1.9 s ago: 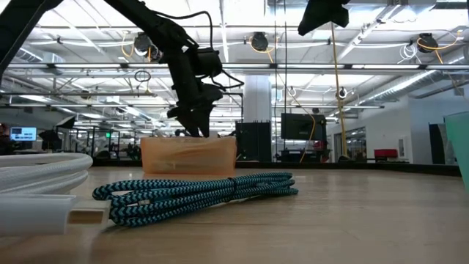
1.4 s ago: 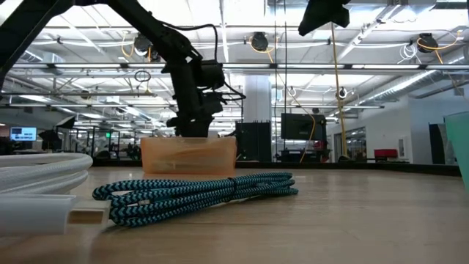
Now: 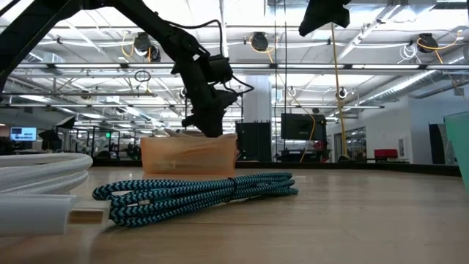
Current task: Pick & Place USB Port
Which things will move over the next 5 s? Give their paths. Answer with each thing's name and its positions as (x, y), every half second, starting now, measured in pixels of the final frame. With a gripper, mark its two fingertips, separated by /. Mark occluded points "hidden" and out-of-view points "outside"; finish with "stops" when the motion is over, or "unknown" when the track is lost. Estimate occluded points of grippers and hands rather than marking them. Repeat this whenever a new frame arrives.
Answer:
robot's left gripper: (219, 143)/(221, 142) (224, 140)/(226, 139) (218, 142)/(220, 141) (214, 144)/(218, 141) (212, 144)/(216, 142) (211, 146)/(220, 142) (209, 138)/(219, 134) (188, 122)/(193, 120) (202, 124)/(203, 123) (199, 117)/(200, 116) (193, 122)/(193, 122)
robot's right gripper: (301, 34)/(302, 35) (304, 36)/(305, 37) (306, 37)/(307, 38) (306, 37)/(307, 38) (306, 37)/(307, 38) (306, 36)/(307, 38) (306, 36)/(307, 38) (306, 36)/(307, 38) (304, 35)/(305, 36) (305, 42)/(306, 44) (289, 34)/(290, 36)

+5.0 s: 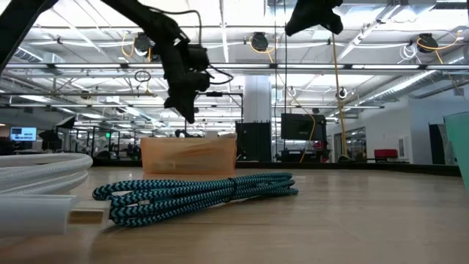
robot's left gripper: (193, 122)/(193, 122) (208, 101)/(208, 101) (192, 133)/(192, 133) (201, 137)/(201, 137) (200, 137)/(200, 137) (199, 138)/(199, 138) (199, 138)/(199, 138) (198, 139)/(198, 139) (200, 136)/(200, 136) (206, 133)/(206, 133) (212, 135)/(212, 135)
robot's right gripper: (289, 34)/(290, 36) (279, 29)/(280, 31) (279, 30)/(281, 32) (280, 31)/(282, 32) stops

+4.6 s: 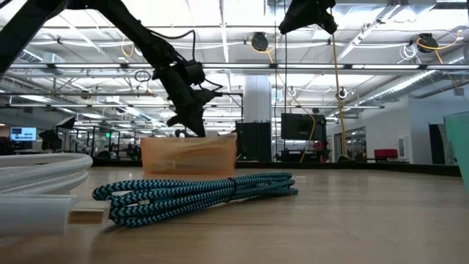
robot's left gripper: (205, 136)/(205, 136) (211, 135)/(211, 135) (209, 137)/(209, 137) (208, 143)/(208, 143) (207, 146)/(207, 146) (207, 152)/(207, 152) (210, 147)/(210, 147) (214, 129)/(214, 129) (212, 136)/(212, 136) (209, 144)/(209, 144) (208, 144)/(208, 144)

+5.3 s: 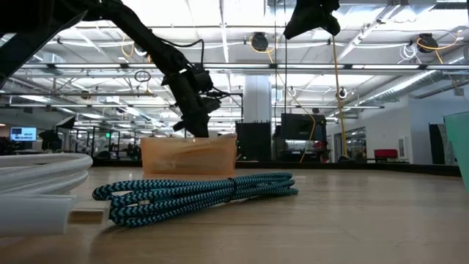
teal and black braided cable: (195, 197) (195, 197) (195, 197) (195, 197) (195, 197) (195, 197) (195, 197) (195, 197) (195, 196) (195, 195) (214, 160)
robot's left gripper: (209, 144)/(209, 144) (215, 105)/(215, 105) (194, 56)/(194, 56) (206, 12)/(206, 12) (156, 37)/(156, 36) (93, 79)/(93, 78) (174, 72)/(174, 71) (217, 91)/(217, 91) (199, 137)/(202, 133) (155, 199)/(163, 208) (173, 192)/(175, 193)
robot's right gripper: (287, 37)/(288, 38) (287, 37)/(288, 38) (291, 37)/(292, 39) (312, 38)/(312, 40) (316, 25)/(315, 27) (321, 18)/(320, 21) (328, 39)/(328, 42) (335, 43)/(335, 45) (348, 54)/(348, 56) (350, 46)/(350, 48) (348, 39)/(348, 42)

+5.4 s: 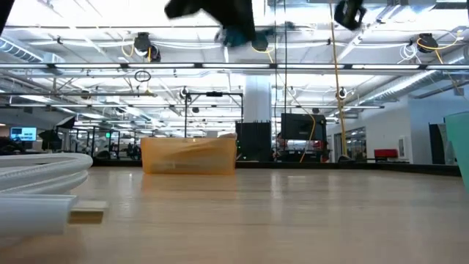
robot's left gripper: (244, 45)/(246, 44) outside outside outside outside outside outside outside outside outside outside

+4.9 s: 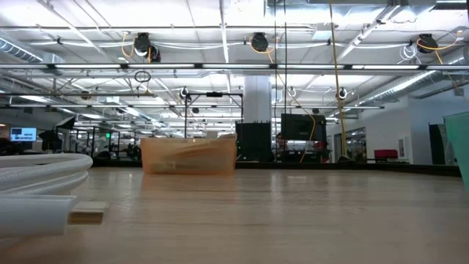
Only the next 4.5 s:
robot's right gripper: outside outside outside outside outside outside outside outside outside/(387, 12) (303, 1)/(306, 14)

